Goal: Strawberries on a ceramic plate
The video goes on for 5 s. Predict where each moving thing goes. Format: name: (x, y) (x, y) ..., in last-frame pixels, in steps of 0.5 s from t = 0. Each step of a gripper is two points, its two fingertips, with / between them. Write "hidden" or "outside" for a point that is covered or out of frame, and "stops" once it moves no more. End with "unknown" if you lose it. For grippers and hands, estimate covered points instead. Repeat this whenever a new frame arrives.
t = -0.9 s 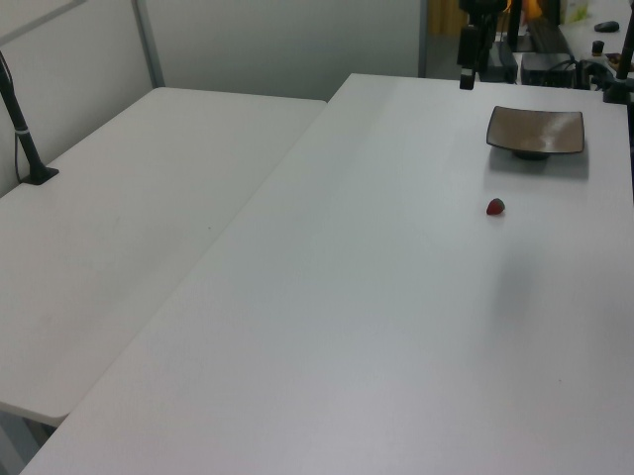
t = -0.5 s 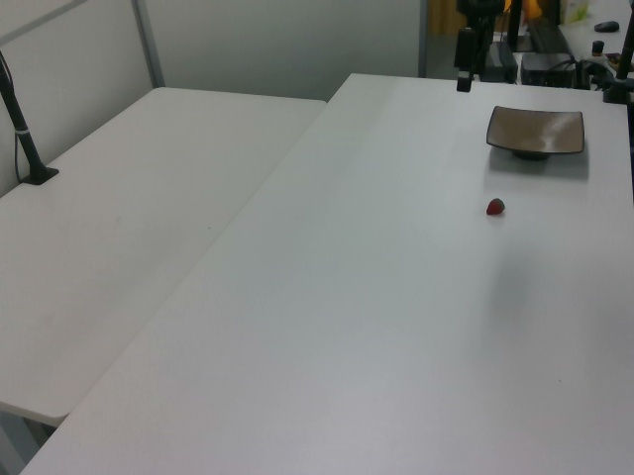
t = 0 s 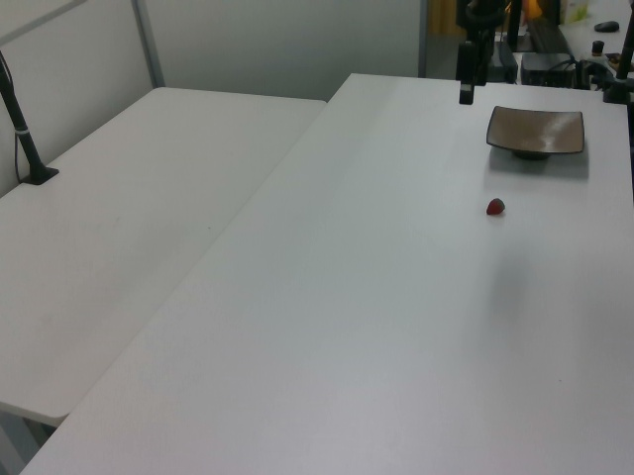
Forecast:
red strawberry: (495, 207) (495, 207) (495, 207) (495, 207) (495, 207) (495, 207) (495, 207) (493, 207) (492, 204) (485, 174) (483, 128)
gripper: (479, 87)/(467, 104) (484, 115)/(482, 133) (472, 137)/(479, 156) (474, 154)/(485, 173) (472, 170)/(485, 191) (472, 187)/(487, 209) (480, 193)/(497, 216) (488, 204)/(496, 214) (489, 202)/(495, 210) (481, 172)/(486, 180) (480, 128)/(484, 135)

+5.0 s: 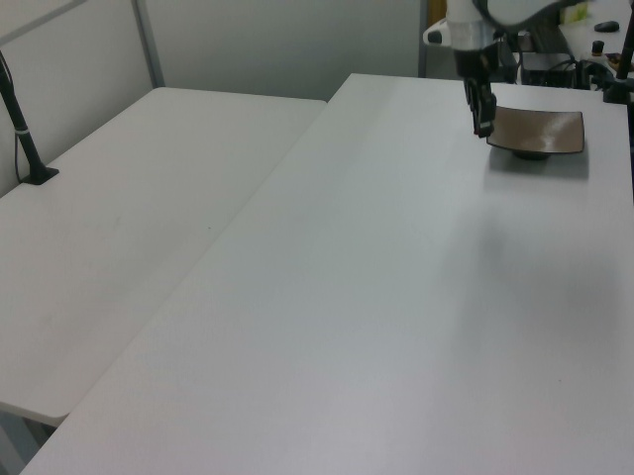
red strawberry: (482, 129) (492, 96) (512, 86) (518, 106) (520, 126) (527, 134) (528, 143) stops
gripper: (480, 129)/(484, 136) (490, 99)/(492, 105) (513, 87)/(515, 92) (516, 108)/(517, 113) (516, 128)/(518, 134) (529, 133)/(532, 139) (527, 127)/(535, 140) (505, 94)/(505, 110) (491, 55)/(477, 68) (482, 59)/(465, 71) (473, 71)/(457, 85)

